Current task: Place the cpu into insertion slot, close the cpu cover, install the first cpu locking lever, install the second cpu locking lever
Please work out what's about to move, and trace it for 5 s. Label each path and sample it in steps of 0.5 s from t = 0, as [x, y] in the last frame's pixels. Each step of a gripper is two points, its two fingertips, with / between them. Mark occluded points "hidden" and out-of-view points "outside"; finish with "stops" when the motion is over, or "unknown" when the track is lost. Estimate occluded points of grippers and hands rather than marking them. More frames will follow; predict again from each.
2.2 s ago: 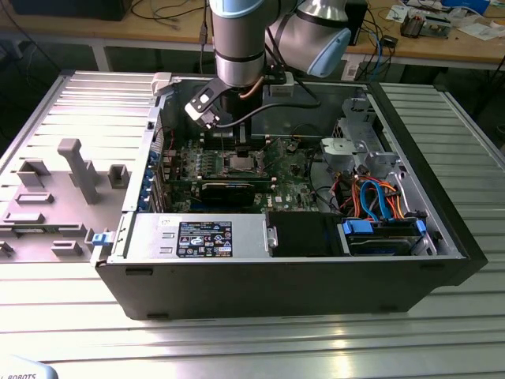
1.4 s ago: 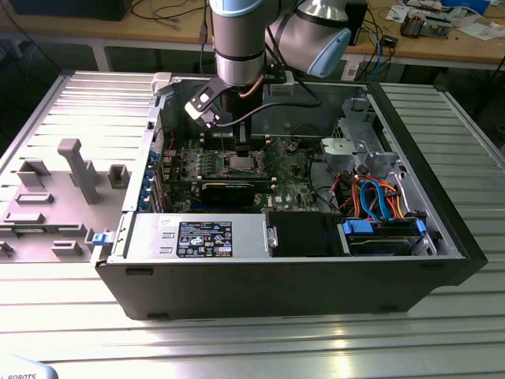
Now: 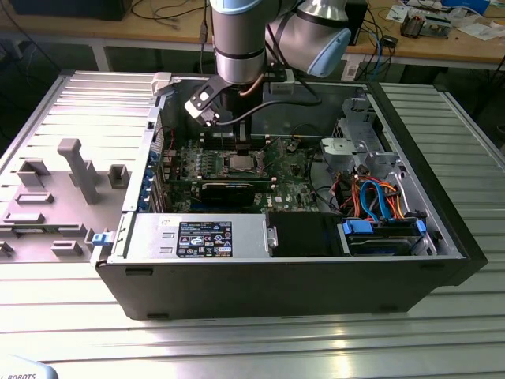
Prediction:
gripper: [243, 154]/[243, 154] [243, 153]/[243, 153] [243, 153]/[243, 153] [243, 153]/[243, 152] [243, 151]/[243, 151] [243, 150]/[243, 150] [243, 150]/[243, 150] [243, 150]/[243, 149] [244, 148]/[244, 148] [244, 145]/[244, 145] [244, 144]/[244, 143]

